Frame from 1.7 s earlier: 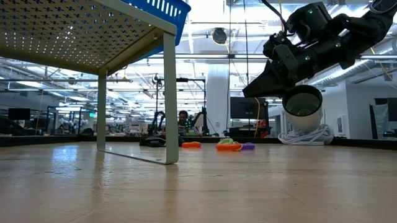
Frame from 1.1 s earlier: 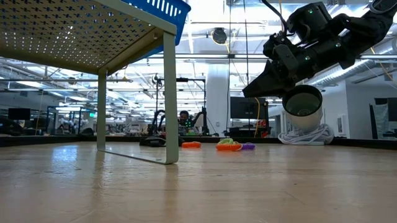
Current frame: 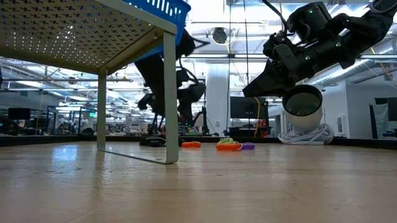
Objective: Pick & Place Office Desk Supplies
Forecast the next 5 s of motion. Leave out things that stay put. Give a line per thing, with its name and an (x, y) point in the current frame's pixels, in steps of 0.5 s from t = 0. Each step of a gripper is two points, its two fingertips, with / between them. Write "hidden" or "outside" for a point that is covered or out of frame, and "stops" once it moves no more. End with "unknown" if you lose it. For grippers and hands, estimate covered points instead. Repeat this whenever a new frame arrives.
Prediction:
small black device: (177, 142) (178, 142) (179, 141) (188, 128) (193, 61) (197, 7) hidden hidden hidden hidden hidden
robot's left gripper: (183, 122)/(195, 121) (177, 145)/(190, 144) (180, 146)/(186, 145) (198, 128)/(199, 127) (206, 80)/(208, 79) outside outside outside outside outside outside

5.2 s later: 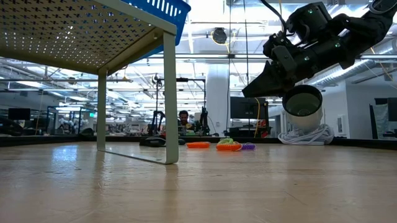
black cable bundle: (156, 141) (156, 141) (156, 141) (156, 141) (156, 141) (156, 141) (159, 140) (171, 132) (185, 107) (182, 61) hidden
robot's left gripper: outside (178, 35)/(187, 31) (167, 108)/(177, 106) (163, 130)/(173, 130) (159, 132)/(170, 133) (157, 135)/(168, 136) (163, 135)/(165, 135) (175, 128)/(176, 128) (193, 110)/(194, 110) (185, 58)/(185, 58) (159, 16)/(159, 15)

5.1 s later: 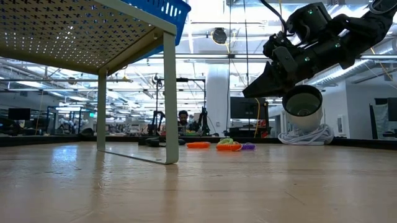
robot's left gripper: (154, 8)/(155, 7) outside outside outside outside outside outside outside (173, 67)/(184, 64) (168, 118)/(179, 117) (149, 128)/(160, 130)

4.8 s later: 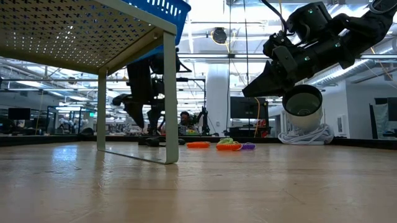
black adapter: (146, 142) (146, 142) (146, 142) (147, 142) (158, 120) (160, 65) hidden hidden hidden hidden hidden
robot's left gripper: (148, 127)/(159, 129) (148, 137)/(158, 138) (144, 141)/(155, 143) (150, 142)/(152, 142) (159, 117)/(162, 117) (164, 65)/(165, 64) outside outside outside outside outside

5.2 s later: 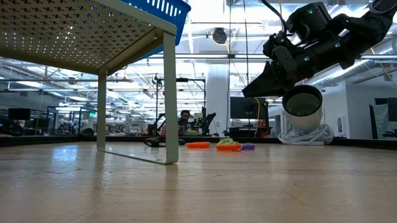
black coiled cable with plug: (157, 142) (157, 142) (157, 142) (157, 142) (157, 142) (157, 142) (157, 141) (171, 130) (174, 122) (177, 113) (185, 76)
robot's left gripper: outside (169, 13)/(180, 6) (181, 81)/(193, 76) (161, 122)/(174, 121) (155, 135)/(168, 133) (154, 143)/(167, 143) (160, 142)/(164, 142) (179, 128)/(181, 128) (187, 113)/(187, 113) (186, 109)/(187, 109) (191, 77)/(193, 76)

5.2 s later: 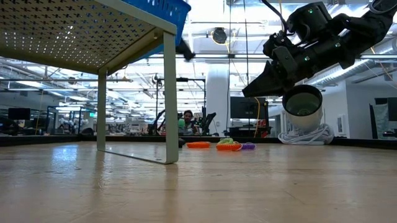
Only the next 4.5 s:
robot's left gripper: (193, 51)/(193, 51) outside outside outside outside outside (172, 1)/outside (192, 55)/(199, 50) (188, 86)/(204, 78) (178, 132)/(195, 126)

